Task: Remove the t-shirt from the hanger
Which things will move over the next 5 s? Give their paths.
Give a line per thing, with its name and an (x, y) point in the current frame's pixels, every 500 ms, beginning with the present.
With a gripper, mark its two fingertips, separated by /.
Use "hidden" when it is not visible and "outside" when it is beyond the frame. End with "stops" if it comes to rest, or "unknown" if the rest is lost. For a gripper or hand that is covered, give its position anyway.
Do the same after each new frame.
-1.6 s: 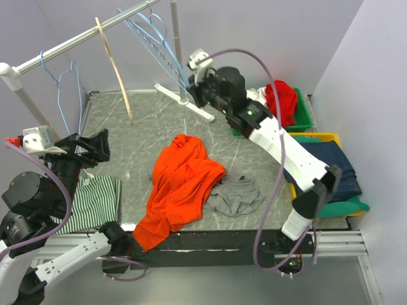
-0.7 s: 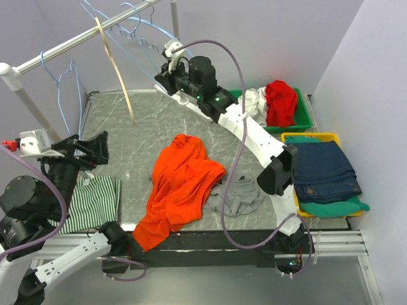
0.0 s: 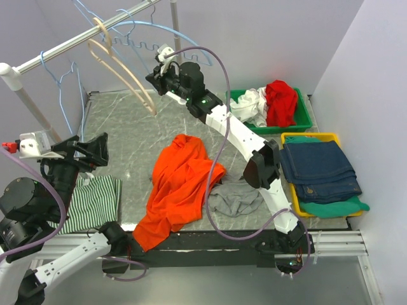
blue wire hanger: (117, 39) (116, 40) (116, 41) (116, 42) (123, 56) (137, 79) (174, 111) (166, 128) (141, 140) (111, 107) (87, 73)
blue notched plastic hanger: (158, 39) (158, 38) (158, 37) (158, 39) (158, 41) (160, 43) (161, 46) (160, 49) (159, 50) stops
robot's left gripper: (79, 135)/(106, 132) (80, 136)/(107, 133) (80, 136)/(107, 133) (80, 136)/(107, 133) (80, 136)/(107, 134) (76, 139)/(103, 136) (73, 138)/(100, 134) (73, 132)/(101, 127) (65, 132)/(93, 126) (52, 144)/(81, 133) (63, 147)/(92, 137)
robot's right gripper: (146, 77)/(146, 77) (143, 74)/(143, 74) (142, 76)/(142, 76) (142, 78)/(142, 78) (148, 94)/(148, 94) (167, 112)/(167, 112) (196, 144)/(196, 144) (210, 178)/(210, 178) (188, 179)/(188, 179) (148, 135)/(148, 135) (123, 102)/(123, 102)

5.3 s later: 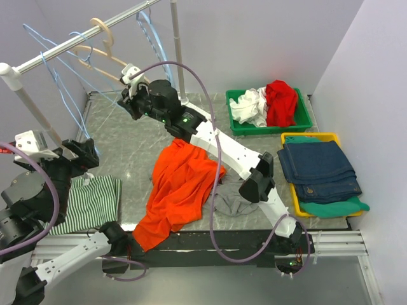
blue wire hanger: (78, 66) (75, 66) (73, 61) (85, 78) (98, 91) (113, 97) (118, 97) (115, 95) (112, 95) (114, 95) (115, 93)
robot's left gripper: (62, 147)/(91, 139) (63, 148)/(92, 140) (62, 148)/(92, 140) (69, 139)/(98, 135) (106, 111)/(135, 111) (130, 109)/(153, 110) (143, 119)/(158, 120) (152, 123)/(163, 124) (155, 122)/(162, 123) (160, 123)/(160, 123) (163, 126)/(163, 126)
robot's right gripper: (117, 103)/(117, 103) (112, 107)/(112, 107) (112, 97)/(112, 97) (118, 107)/(118, 107) (136, 117)/(136, 117) (156, 137)/(156, 137) (160, 134)/(160, 134) (159, 130)/(159, 130) (153, 133)/(153, 133) (153, 134)/(153, 134) (163, 151)/(174, 136)

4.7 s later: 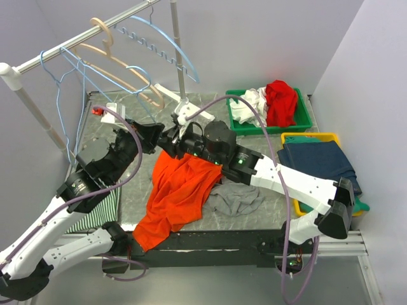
blue wire hanger: (117, 95) (114, 92) (110, 90) (96, 81) (93, 78) (100, 83) (99, 84) (96, 86) (92, 90) (85, 94) (72, 100)
blue wire hanger: (71, 105) (71, 104) (70, 102) (70, 101) (72, 101) (72, 101) (71, 99) (70, 98) (71, 101) (67, 106) (51, 112)
robot's left gripper: (162, 124)/(162, 124) (162, 125)/(162, 125) (153, 112)/(153, 112) (140, 95)/(140, 95) (132, 89)/(132, 89) (126, 91)/(126, 91) (127, 96)/(127, 96) (127, 100)/(128, 95) (126, 106)/(130, 101) (114, 123)/(127, 114) (95, 129)/(114, 119)
robot's right gripper: (154, 141)/(158, 135) (173, 157)/(186, 139) (183, 163)/(198, 146) (185, 164)/(203, 146) (190, 164)/(208, 147) (190, 165)/(208, 149) (189, 166)/(207, 149) (187, 167)/(205, 152) (185, 176)/(202, 162) stops

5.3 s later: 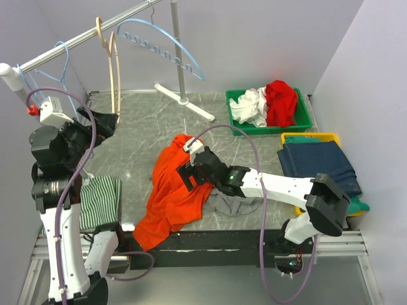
blue wire hanger: (67, 102) (94, 93) (102, 89) (90, 92) (95, 96) (100, 90) (91, 90) (99, 92) stops
orange t-shirt: (179, 188) (179, 188) (179, 188) (179, 188) (179, 188) (178, 189) (193, 171) (226, 149) (227, 139) (224, 150) (223, 159)
grey garment: (218, 191) (218, 191) (218, 191) (218, 191) (218, 191) (218, 191) (218, 190) (218, 179) (224, 177) (227, 180) (224, 183)
blue wire hanger: (44, 114) (46, 117) (48, 116) (50, 113) (57, 114) (53, 116) (53, 114) (57, 115) (63, 120) (58, 116) (58, 117)
robot's left gripper: (98, 126)/(116, 115) (106, 118)/(123, 108) (108, 123)/(126, 116) (92, 143)/(114, 134) (104, 145)/(126, 148) (123, 140)/(141, 149) (139, 131)/(154, 138) (160, 132)/(176, 135) (169, 149)/(187, 147) (183, 168)/(199, 168) (181, 169)/(181, 169)
robot's right gripper: (184, 178)/(201, 165) (182, 179)/(200, 165) (172, 173)/(189, 158) (174, 173)/(191, 158) (182, 190)/(198, 176) (190, 183)/(190, 183) (208, 153)/(208, 153) (246, 120)/(246, 120) (240, 108)/(240, 108) (236, 127)/(240, 126) (240, 125)/(244, 124)

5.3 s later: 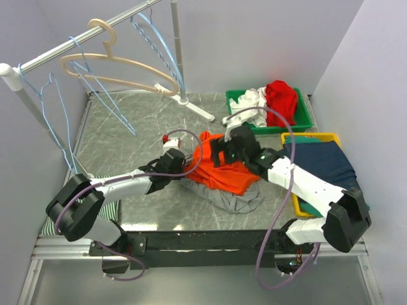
orange t-shirt: (223, 165) (221, 165) (222, 164) (235, 141) (246, 116) (251, 108) (257, 106) (256, 107) (261, 103) stops
grey garment: (223, 186) (221, 186) (220, 186) (224, 177) (229, 163) (232, 153) (234, 149) (235, 149) (233, 153) stops
robot's left gripper: (179, 170)/(179, 170) (177, 172)/(177, 172) (175, 173)/(175, 173) (164, 176)/(180, 175) (169, 175)/(182, 175) (187, 165)/(187, 165) (189, 163)/(191, 163) (178, 158)/(198, 158) (165, 150)/(186, 149) (159, 154)/(180, 152) (158, 153)/(179, 152)
robot's right gripper: (212, 157)/(231, 150) (216, 172)/(235, 166) (237, 159)/(237, 159) (249, 118)/(249, 118) (262, 84)/(262, 84) (268, 78)/(268, 78) (260, 82)/(274, 88) (259, 84)/(279, 91) (217, 135)/(238, 133) (198, 152)/(216, 149) (209, 152)/(209, 152)

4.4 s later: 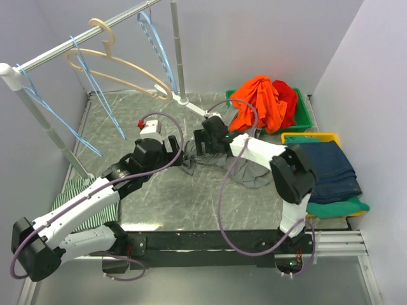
orange t-shirt: (260, 104) (260, 104) (260, 104) (256, 108) (250, 111) (248, 110) stops
grey garment: (233, 156) (233, 156) (243, 141) (258, 114) (270, 92) (275, 84) (273, 92) (271, 101) (270, 106) stops
robot's right gripper: (200, 151)/(219, 147) (207, 152)/(207, 152) (236, 124)/(236, 124) (272, 72)/(272, 72) (294, 48)/(294, 48) (302, 25)/(302, 25) (285, 62)/(285, 62) (280, 85)/(280, 85) (281, 104)/(284, 108) (284, 90)/(297, 102) (268, 122)/(282, 128)

